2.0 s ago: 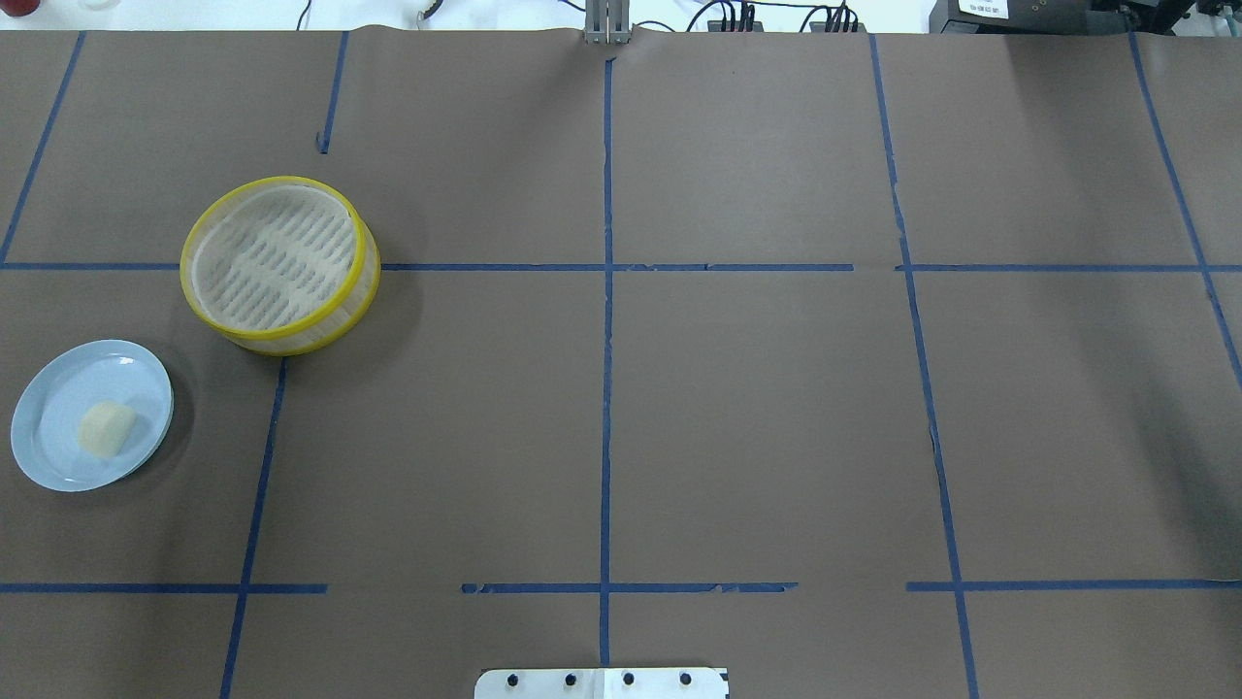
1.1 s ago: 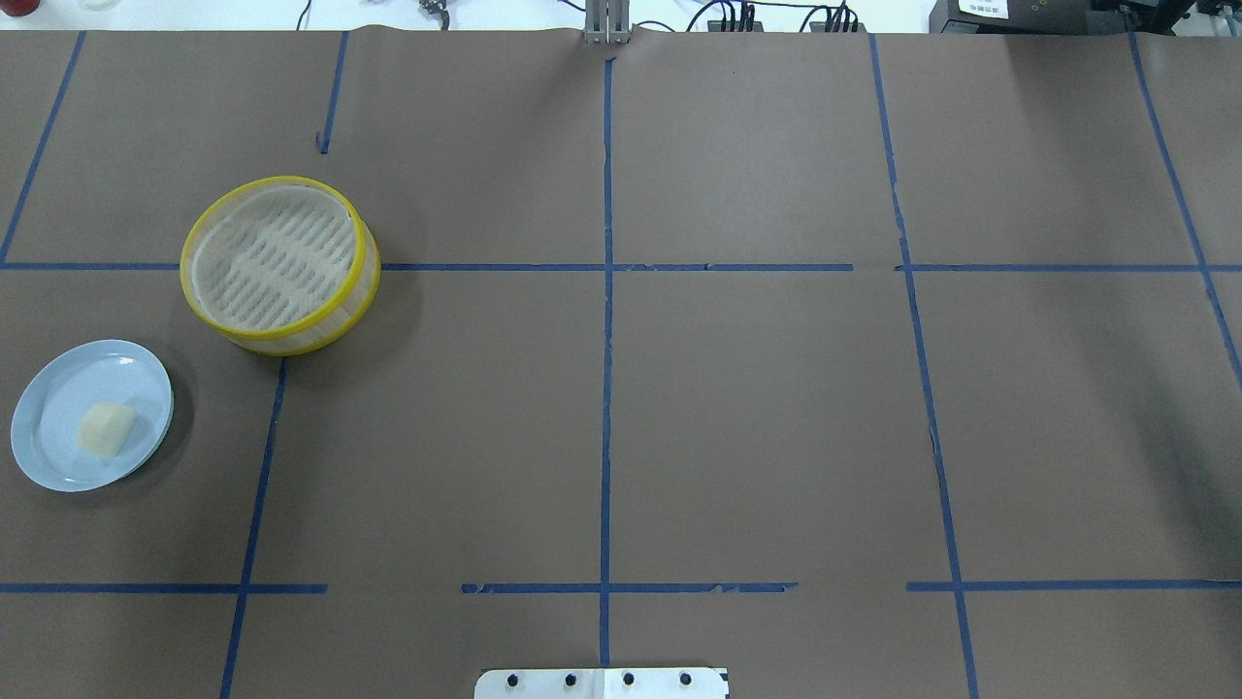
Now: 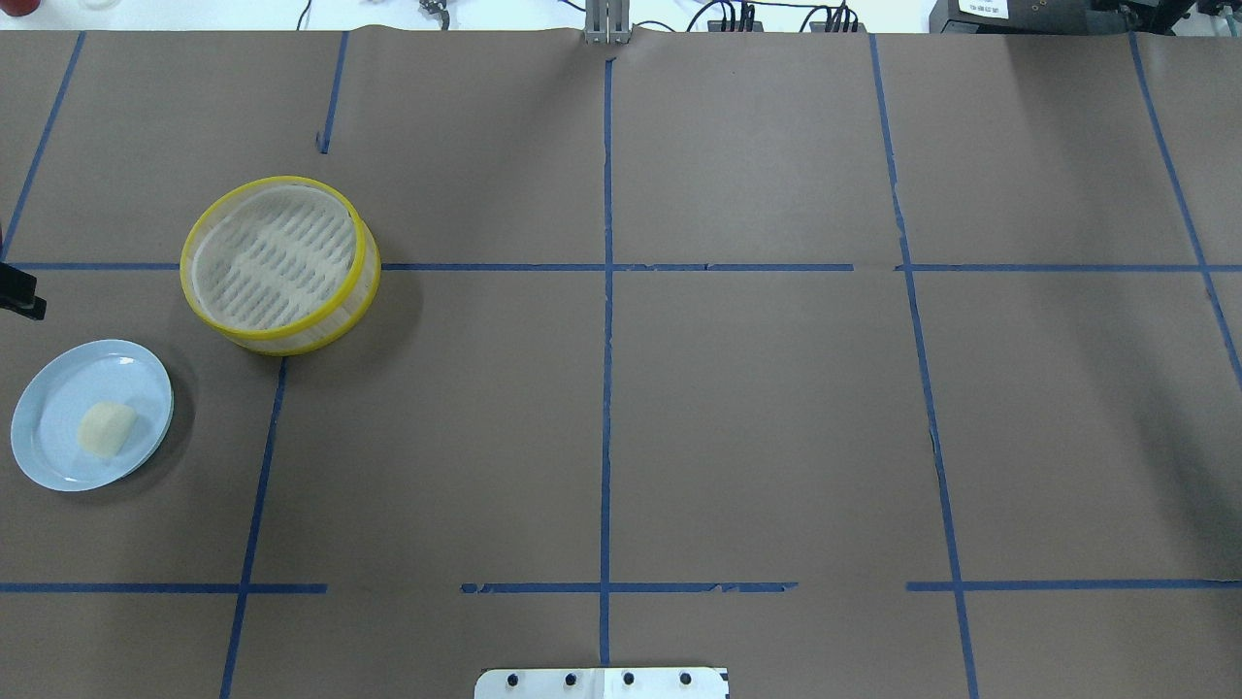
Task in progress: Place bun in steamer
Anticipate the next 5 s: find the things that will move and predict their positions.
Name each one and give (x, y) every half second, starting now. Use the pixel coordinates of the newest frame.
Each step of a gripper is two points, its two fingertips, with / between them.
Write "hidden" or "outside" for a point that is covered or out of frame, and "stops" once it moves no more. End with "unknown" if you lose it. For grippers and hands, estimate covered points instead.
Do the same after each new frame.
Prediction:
white bun: (107, 429) (107, 429) (107, 429) (107, 429) (107, 429) (107, 429) (107, 429) (105, 429) (103, 426) (92, 425) (58, 356)
robot's left gripper: outside/(31, 310) (19, 382)/(97, 375) (53, 408)/(130, 402) (50, 418)/(127, 413) (50, 421)/(125, 417) (53, 423)/(127, 421) (66, 430)/(134, 429) (92, 431)/(123, 431) (105, 429)/(113, 428) (88, 424)/(97, 424) (50, 379)/(61, 379)

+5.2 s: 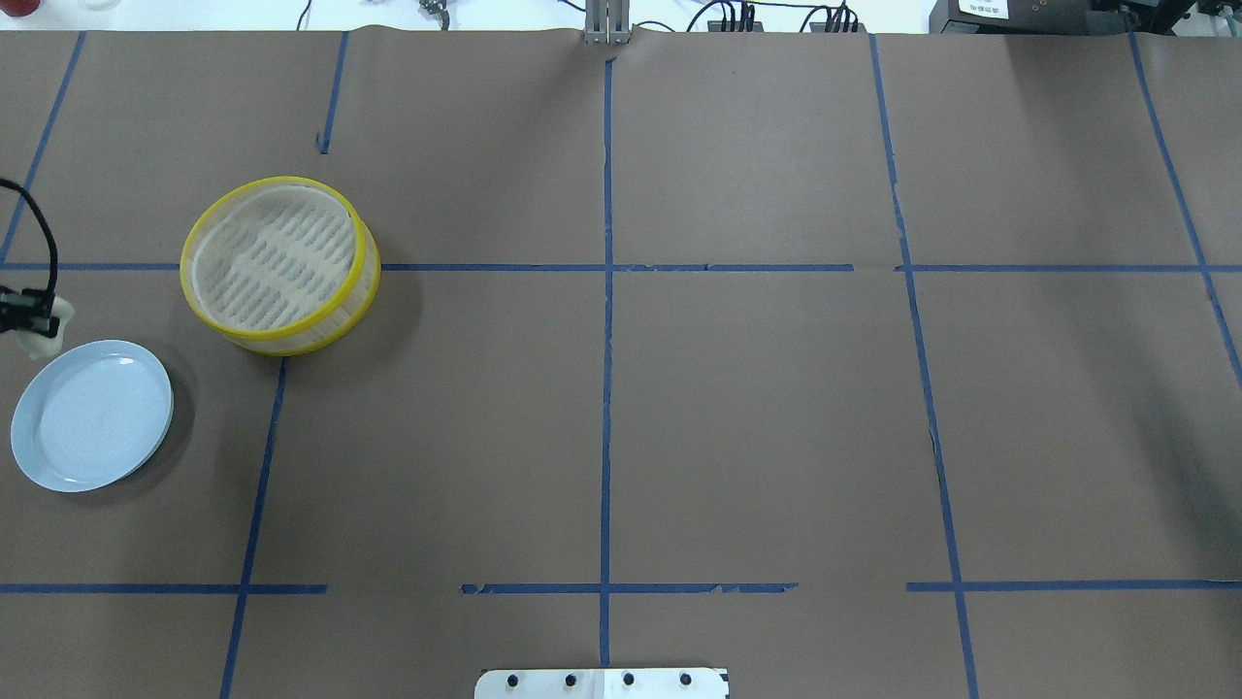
white bun: (45, 326) (122, 228) (217, 222) (264, 243) (269, 255) stops
robot's left gripper: (40, 330)/(52, 331) (109, 210)/(126, 211) (233, 225)/(250, 226) (261, 249)/(277, 250) (260, 252)/(277, 253) (250, 252)/(286, 255) (229, 242)/(300, 249) (185, 208)/(262, 216) outside/(40, 166) outside outside

